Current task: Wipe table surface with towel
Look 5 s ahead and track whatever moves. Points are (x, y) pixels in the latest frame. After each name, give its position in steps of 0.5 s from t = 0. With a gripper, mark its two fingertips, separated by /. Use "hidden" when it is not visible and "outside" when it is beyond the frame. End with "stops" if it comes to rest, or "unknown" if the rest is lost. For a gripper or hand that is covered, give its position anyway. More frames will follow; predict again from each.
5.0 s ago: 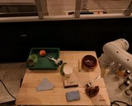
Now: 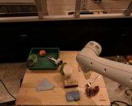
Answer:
robot's right gripper: (87, 78)/(80, 62) (86, 78)/(79, 62) (85, 78)/(77, 62) (83, 78)/(75, 62) (82, 78)/(73, 62) (79, 78)/(70, 63) (76, 78)/(66, 64) (74, 79)/(64, 65) (72, 79)/(62, 65) (71, 80)/(61, 66) (69, 80)/(60, 66)

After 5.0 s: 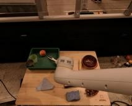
robot's right gripper: (69, 80)/(60, 66) (68, 80)/(59, 66) (67, 80)/(58, 66) (65, 79)/(57, 66) (63, 79)/(56, 66) (61, 80)/(54, 66) (59, 81)/(52, 67) (57, 82)/(51, 69) (56, 83)/(51, 70) (56, 85)/(51, 71) (56, 85)/(51, 72)

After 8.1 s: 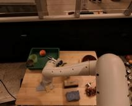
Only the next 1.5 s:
robot's right gripper: (47, 92)/(42, 82) (45, 91)/(43, 88) (45, 91)/(44, 90) (44, 93)/(41, 87)

